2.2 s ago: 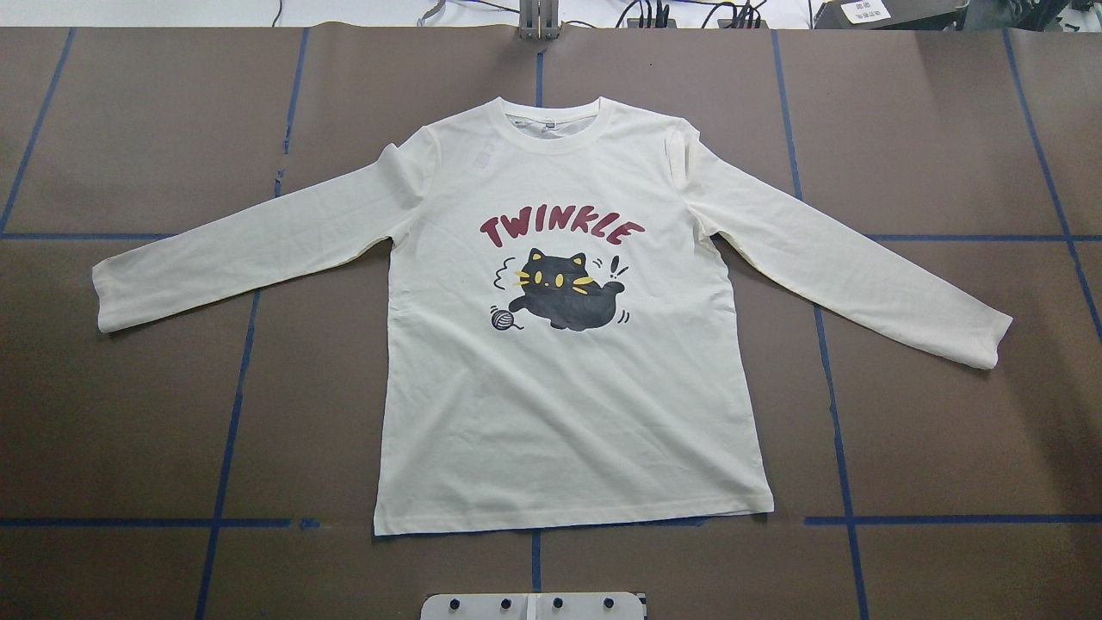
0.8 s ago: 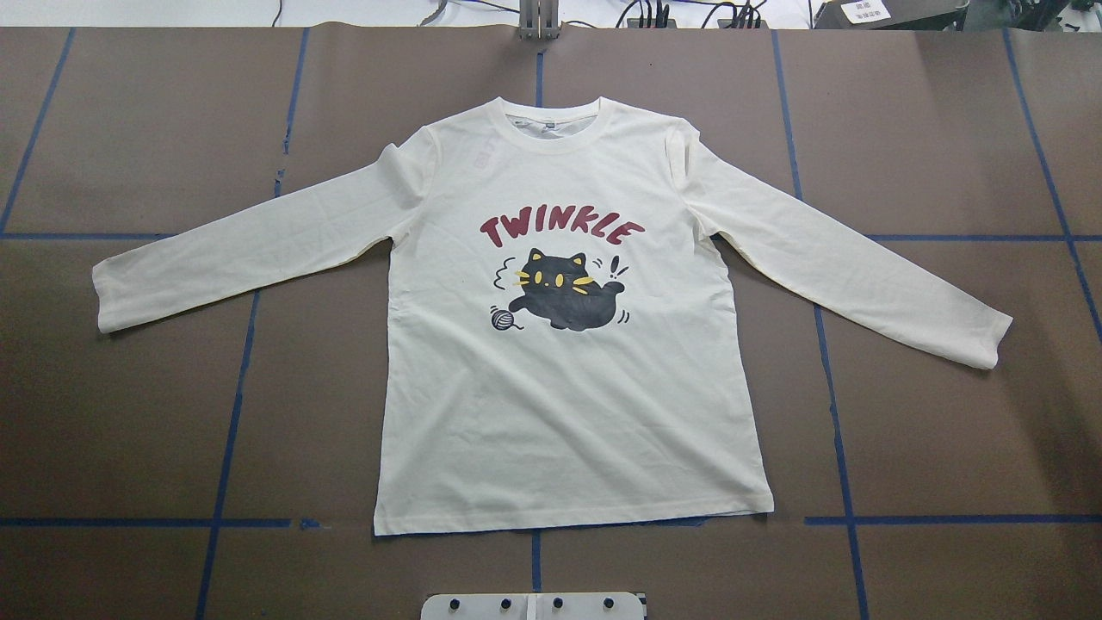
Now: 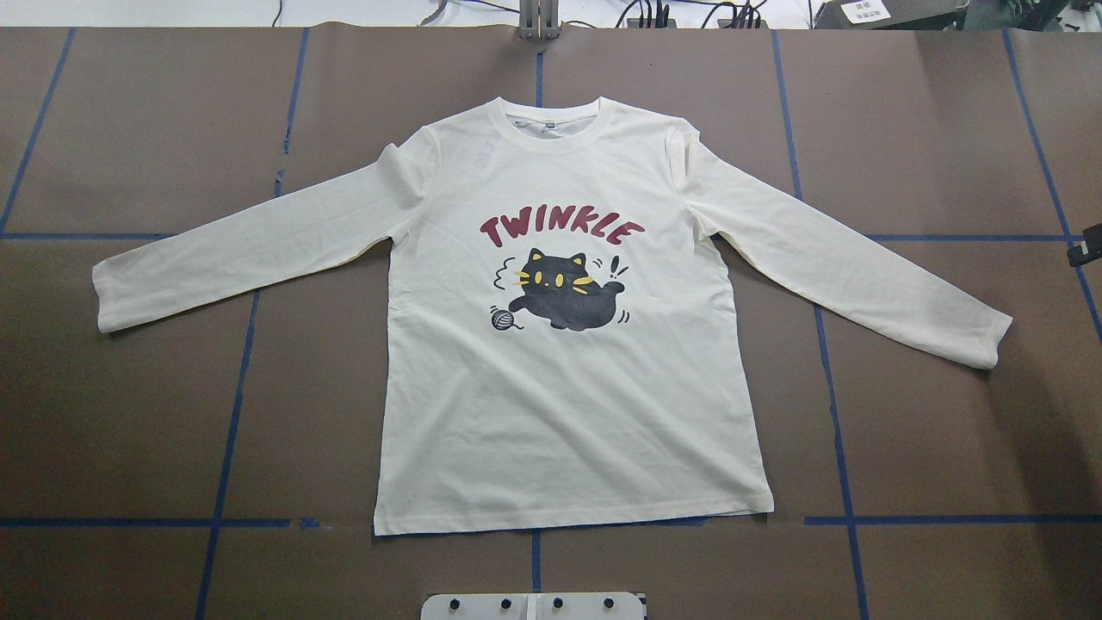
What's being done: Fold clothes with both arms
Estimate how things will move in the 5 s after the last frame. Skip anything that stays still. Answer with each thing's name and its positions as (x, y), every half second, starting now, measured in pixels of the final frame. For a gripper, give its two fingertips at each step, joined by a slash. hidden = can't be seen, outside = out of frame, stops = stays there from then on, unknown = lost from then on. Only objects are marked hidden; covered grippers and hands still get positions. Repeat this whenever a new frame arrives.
white long-sleeve shirt: (560, 313) (560, 313) (560, 313) (560, 313) (560, 313) (560, 313) (558, 313) (546, 314) (529, 316) (521, 318) (520, 319)
robot's right gripper: (1074, 261)/outside (1057, 268)/outside (1020, 274)/(1079, 284) (995, 304)/(1043, 314) (987, 317)/(1027, 325) (993, 322)/(1018, 327) (982, 314)/(983, 314) (797, 257)/(798, 257) (579, 216)/(580, 217) (422, 243)/(423, 243) (380, 268)/(380, 268)

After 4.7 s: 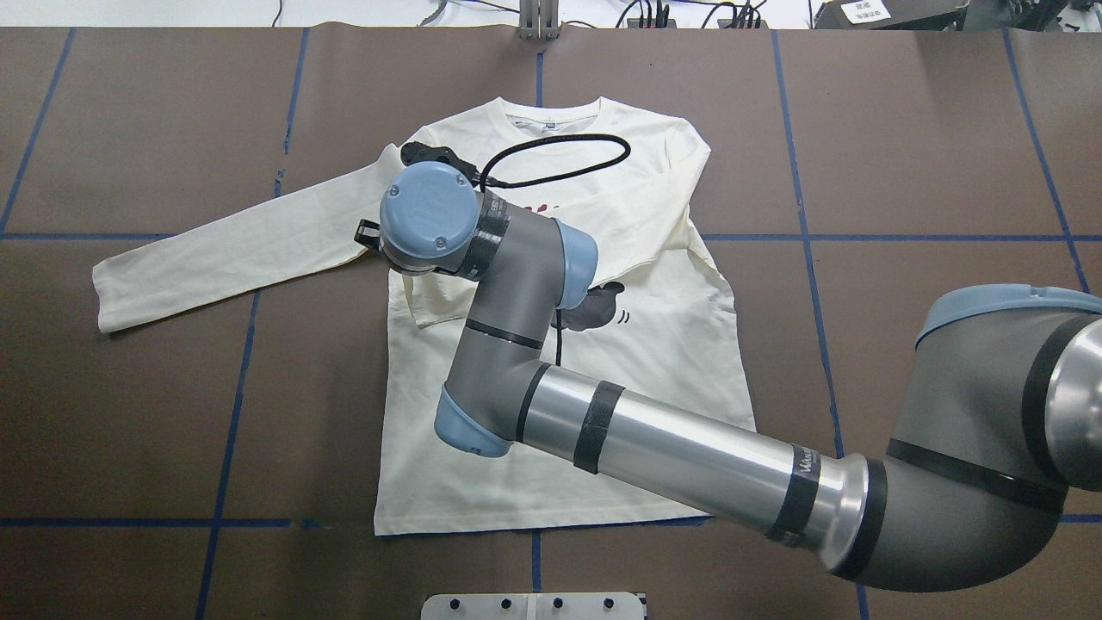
white long-sleeve shirt: (520, 319) (520, 319) (520, 319) (520, 319) (520, 319) (520, 319) (522, 319) (531, 320) (548, 324) (562, 328) (563, 329)
robot's left gripper: outside outside outside (11, 247)/(71, 251) (70, 263)/(121, 267) (98, 276)/(132, 280) (123, 268)/(132, 269) (187, 237)/(189, 237) (454, 246)/(456, 246) (635, 246)/(637, 245) (694, 251)/(696, 250)
robot's right gripper: (406, 258)/(407, 258) (371, 265)/(376, 266) (332, 228)/(389, 250) (501, 195)/(562, 228) (594, 209)/(656, 239) (599, 212)/(660, 241) (595, 218)/(657, 247) (611, 221)/(673, 249) (732, 225)/(796, 246) (918, 221)/(985, 234) (984, 229)/(1053, 239)

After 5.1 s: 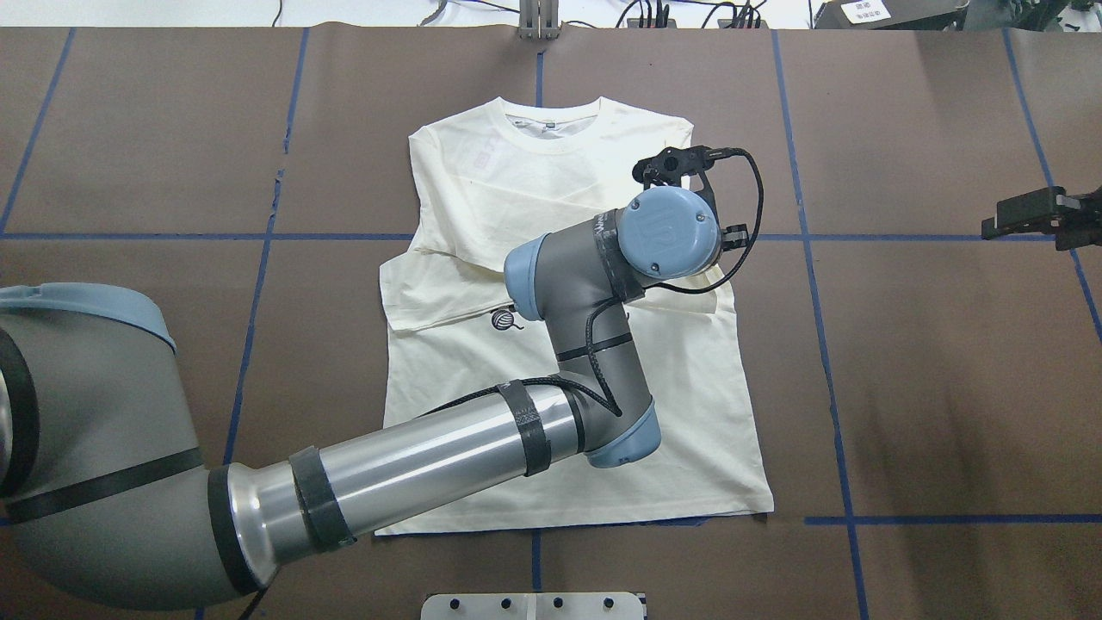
robot's left gripper: (699, 250)/(701, 249) (705, 243)/(742, 236) (617, 243)/(667, 230) (462, 245)/(503, 237) (434, 245)/(475, 237) (430, 249)/(472, 241) (427, 250)/(469, 243) (419, 255)/(462, 247) (380, 350)/(424, 337) (357, 470)/(401, 455) (365, 530)/(405, 514)
robot's right gripper: (986, 231)/(1055, 240) (979, 236)/(1049, 247) (859, 282)/(924, 305) (748, 407)/(807, 436) (737, 488)/(795, 511) (743, 497)/(795, 517) (750, 499)/(787, 514) (766, 504)/(767, 505) (757, 505)/(758, 505) stops

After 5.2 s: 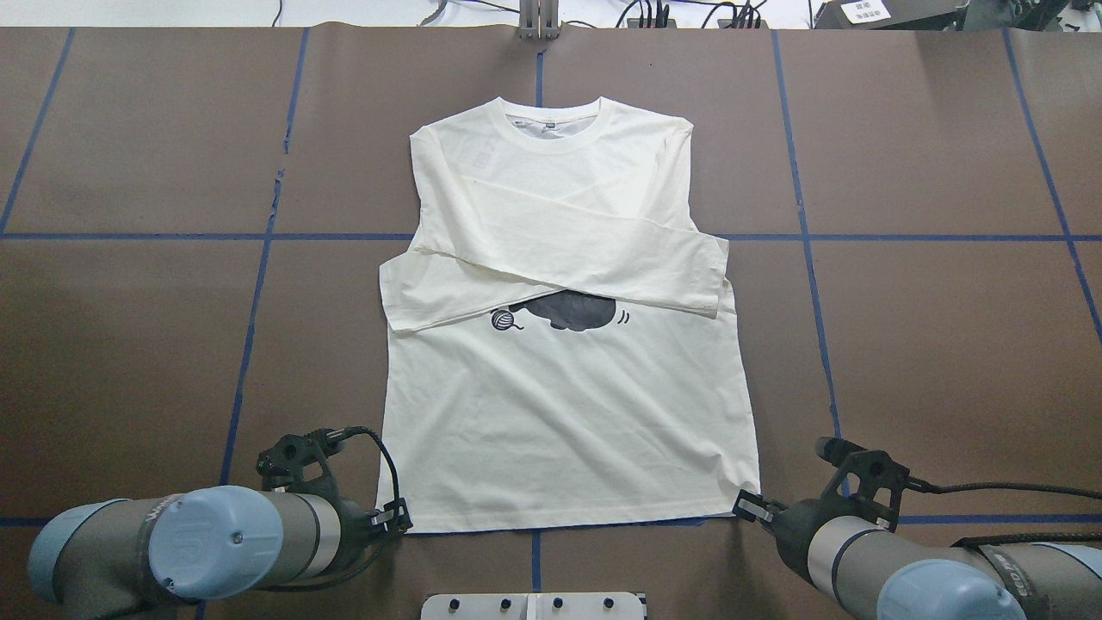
white long-sleeve shirt: (563, 329) (563, 329) (562, 331) (548, 349) (551, 346) (547, 283) (542, 249) (542, 233) stops
robot's left gripper: (367, 537)/(404, 522) (378, 536)/(389, 531) (374, 532)/(375, 532) (332, 539)/(333, 539) (344, 491)/(345, 490) (345, 302)/(346, 301) (357, 190)/(358, 190) (370, 150)/(370, 149) (372, 147)/(374, 147) (335, 159)/(360, 151) (332, 165)/(361, 156)
robot's right gripper: (753, 502)/(755, 502) (754, 500)/(755, 501) (752, 502)/(753, 502) (760, 534)/(762, 535) (759, 531)/(760, 532) (727, 385)/(728, 385) (718, 228)/(720, 229) (711, 160)/(712, 161) (698, 158)/(700, 159) (683, 166)/(710, 179) (709, 279)/(751, 300)

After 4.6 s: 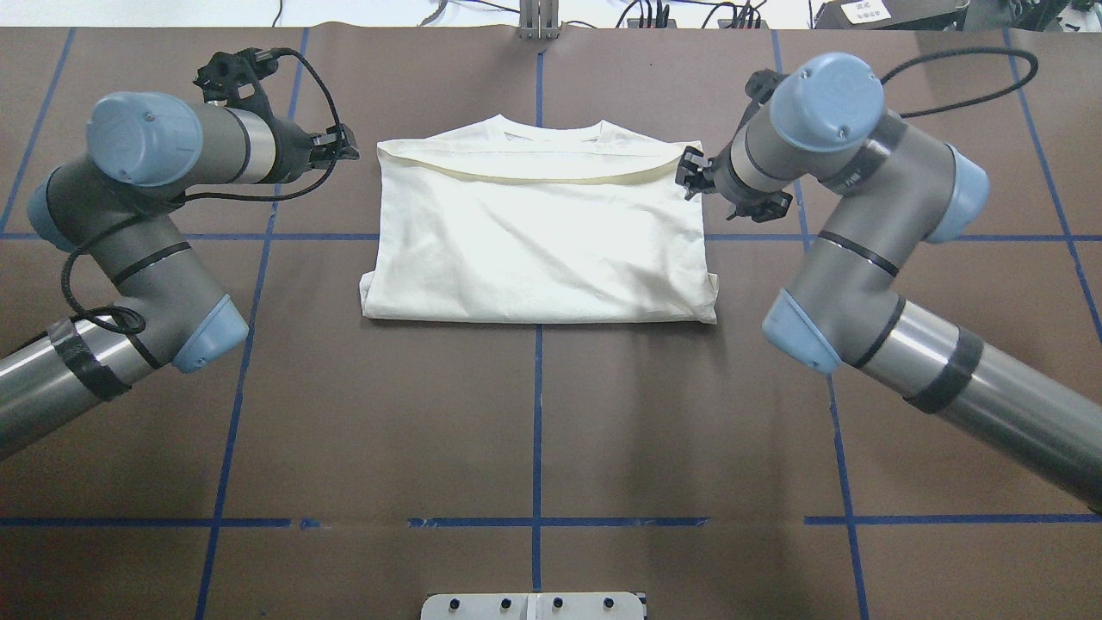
white long-sleeve shirt: (541, 227) (541, 227) (541, 227) (541, 227) (544, 239) (622, 375) (641, 420) (642, 431) (642, 431) (642, 431) (634, 427)
robot's left gripper: (331, 161)/(357, 153) (333, 164)/(363, 154) (334, 163)/(364, 153) (330, 166)/(359, 156) (331, 166)/(360, 156) (345, 170)/(374, 160) (393, 242)/(428, 226) (443, 360)/(480, 339) (442, 383)/(482, 364) (430, 382)/(462, 366) (433, 375)/(436, 373)
robot's right gripper: (692, 197)/(726, 214) (704, 293)/(746, 317) (696, 299)/(734, 324) (689, 310)/(716, 328) (691, 342)/(694, 344) (726, 543)/(729, 545) (716, 545)/(746, 561) (724, 411)/(789, 457) (714, 394)/(777, 440) stops

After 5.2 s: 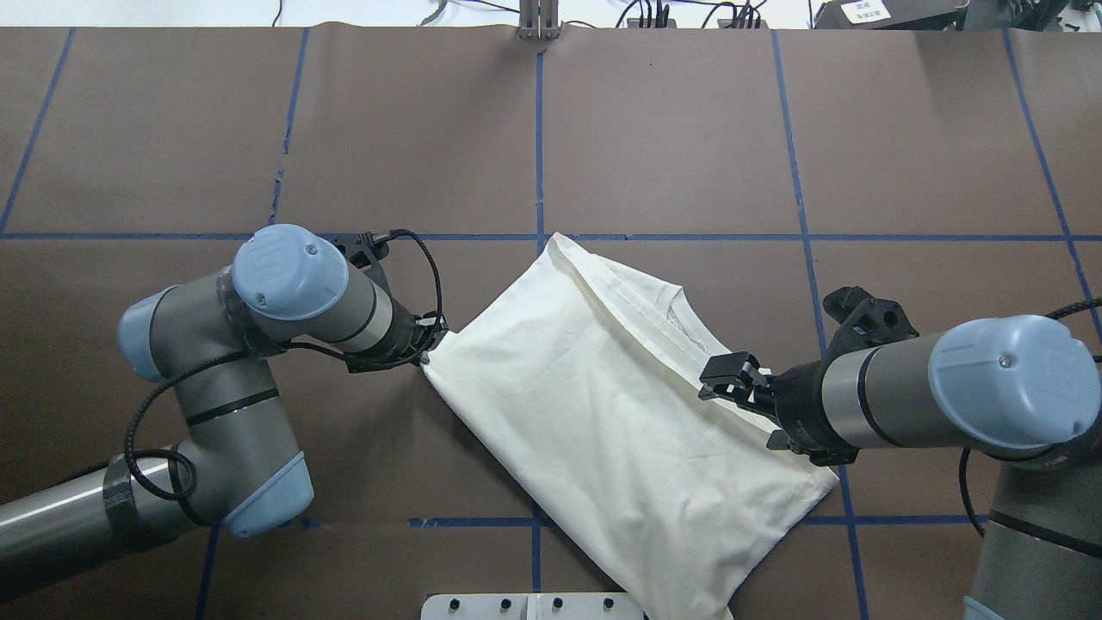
white long-sleeve shirt: (627, 424) (581, 362) (560, 317) stops
robot's left gripper: (422, 356)/(425, 355) (415, 235)/(417, 235) (460, 145)/(463, 145) (444, 143)/(469, 138) (376, 163)/(430, 149) (364, 165)/(418, 151) stops
robot's right gripper: (705, 393)/(768, 438) (697, 389)/(758, 435) (669, 382)/(731, 426) (616, 359)/(675, 400) (611, 361)/(673, 388) (618, 355)/(680, 369) (680, 340)/(743, 349) (662, 355)/(721, 375) (635, 406)/(653, 416) (632, 438)/(646, 446) (635, 441)/(663, 457)

